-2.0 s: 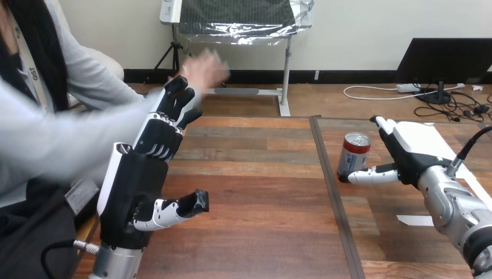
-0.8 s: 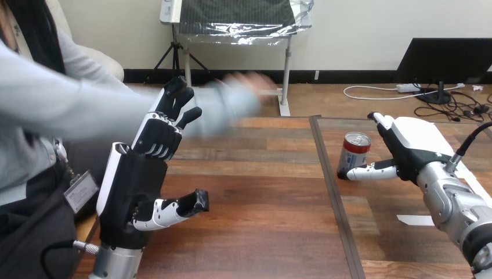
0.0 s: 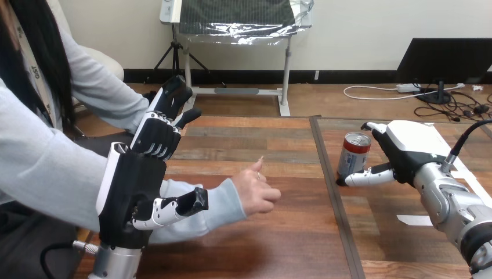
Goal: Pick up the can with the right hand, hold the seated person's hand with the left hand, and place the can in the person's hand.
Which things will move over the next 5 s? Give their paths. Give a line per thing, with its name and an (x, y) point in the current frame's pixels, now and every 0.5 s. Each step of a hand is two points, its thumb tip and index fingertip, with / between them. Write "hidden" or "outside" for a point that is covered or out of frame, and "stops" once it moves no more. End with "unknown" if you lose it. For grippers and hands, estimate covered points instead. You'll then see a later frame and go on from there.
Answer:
right robot hand: (337, 182)/(362, 127) (337, 186)/(359, 134) (336, 184)/(358, 135) (336, 183)/(357, 136) (336, 181)/(356, 138) (335, 179)/(355, 139) stops
person's hand: (262, 157)/(280, 193) (254, 129)/(277, 157) (235, 142)/(250, 168) (215, 155)/(222, 178) (209, 161)/(213, 183) stops

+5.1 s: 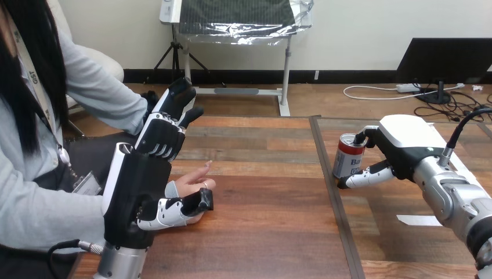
right robot hand: (338, 184)/(355, 142) (337, 181)/(354, 139) (336, 177)/(353, 135) (334, 172)/(352, 131) (333, 170)/(350, 126) (333, 169)/(350, 120) (335, 169)/(354, 121) (336, 172)/(356, 124) (337, 175)/(358, 128) (338, 177)/(359, 133) (338, 181)/(360, 138)
person's hand: (211, 161)/(214, 183) (209, 153)/(216, 174) (206, 142)/(218, 160) (202, 126)/(220, 141) (194, 58)/(218, 48) (214, 45)/(230, 44) (228, 54)/(244, 51) (232, 54)/(248, 50) (232, 49)/(247, 45) (235, 52)/(251, 48) (244, 64)/(261, 61)

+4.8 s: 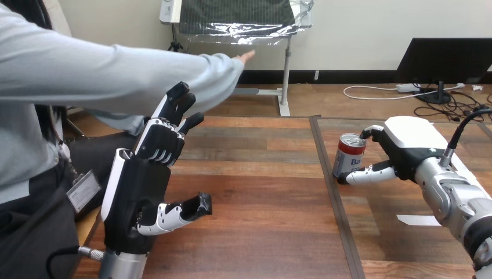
left robot hand: (208, 203)/(184, 86) (207, 202)/(181, 83) (206, 201)/(179, 80) (205, 200)/(178, 78) (204, 200)/(177, 78) (204, 199)/(178, 78) (205, 199)/(178, 77) (207, 198)/(180, 76) stops
right robot hand: (338, 179)/(361, 136) (338, 182)/(360, 139) (338, 181)/(360, 140) (339, 180)/(361, 141) (340, 179)/(362, 143) (340, 178)/(363, 144) stops
person's hand: (238, 57)/(254, 52) (252, 75)/(273, 83) (266, 120)/(289, 138) (268, 167)/(278, 189) (256, 198)/(251, 217) (227, 195)/(221, 210) (221, 192)/(216, 206) (225, 194)/(219, 207) (224, 193)/(218, 206) (220, 188)/(216, 203) (156, 111)/(164, 125)

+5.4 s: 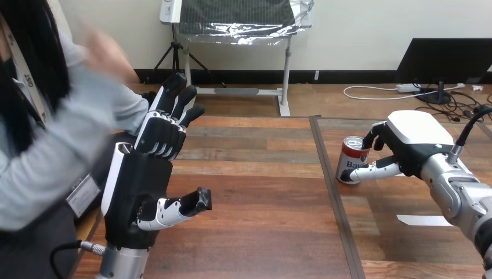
right robot hand: (342, 176)/(363, 148) (343, 176)/(364, 148) (343, 175)/(364, 148) (344, 175)/(365, 148) (343, 174)/(364, 145) (343, 173)/(363, 141) (343, 172)/(362, 137) (342, 166)/(361, 128) (343, 160)/(364, 120) (342, 158)/(365, 116) (344, 162)/(367, 114)
person's hand: (86, 29)/(108, 39) outside outside outside outside outside outside outside (50, 2)/(71, 14) (122, 64)/(154, 96) (206, 151)/(214, 176)

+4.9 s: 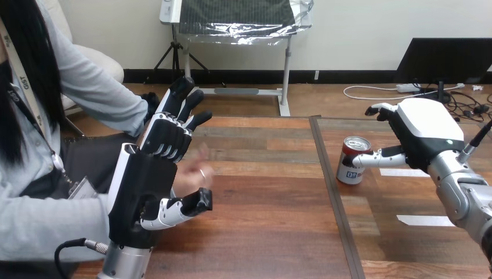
right robot hand: (344, 161)/(366, 113) (347, 168)/(369, 117) (346, 175)/(368, 123) (344, 181)/(367, 129) (340, 184)/(362, 133) (339, 186)/(362, 137) (339, 188)/(363, 139) (338, 188)/(362, 141) (339, 187)/(361, 142) stops
person's hand: (204, 146)/(212, 172) (217, 171)/(220, 191) stops

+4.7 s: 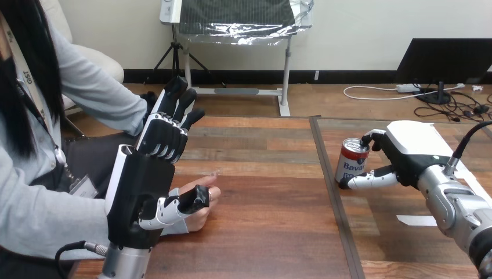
left robot hand: (205, 196)/(183, 79) (206, 196)/(184, 79) (207, 196)/(185, 79) (208, 195)/(186, 77) (209, 194)/(187, 76) (210, 194)/(189, 77) (210, 191)/(189, 77) (207, 188)/(187, 75) stops
right robot hand: (340, 184)/(361, 145) (340, 182)/(362, 147) (341, 180)/(363, 148) (342, 180)/(364, 148) (343, 183)/(363, 147) (345, 185)/(363, 143) (344, 181)/(363, 136) (344, 176)/(365, 128) (344, 170)/(366, 121) (347, 162)/(374, 112) (350, 154)/(384, 103)

